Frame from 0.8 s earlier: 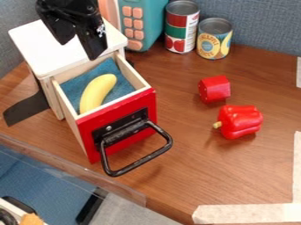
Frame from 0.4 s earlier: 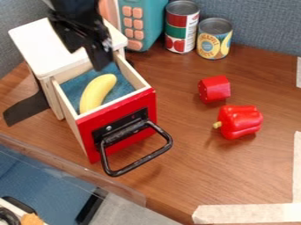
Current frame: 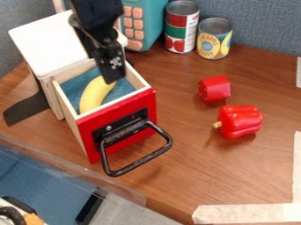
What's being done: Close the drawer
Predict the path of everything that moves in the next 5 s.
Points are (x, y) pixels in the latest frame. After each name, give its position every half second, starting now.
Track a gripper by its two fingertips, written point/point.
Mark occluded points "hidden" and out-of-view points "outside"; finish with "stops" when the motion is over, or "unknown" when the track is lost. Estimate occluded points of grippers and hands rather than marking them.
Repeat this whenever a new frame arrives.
wooden drawer with red front and black handle: (109, 111) (109, 111) (109, 111) (109, 111) (109, 111) (109, 111) (107, 109) (101, 101) (95, 92) (90, 84) (85, 77)
yellow banana: (95, 93) (95, 93) (95, 93) (95, 93) (95, 93) (95, 93) (94, 91) (88, 83) (83, 74) hidden hidden
black robot gripper: (114, 82)/(95, 59) (132, 99)/(129, 79) (140, 125)/(149, 101) (148, 151)/(170, 124) (154, 172)/(184, 143) (144, 179)/(177, 153) (139, 183)/(173, 159) (131, 178)/(161, 155) (122, 172)/(149, 150) (114, 160)/(137, 139) (104, 144)/(126, 124)

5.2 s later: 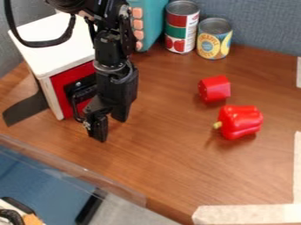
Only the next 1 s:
black robot gripper: (102, 141)/(122, 121) (103, 144)/(122, 124) (129, 163)/(145, 135)

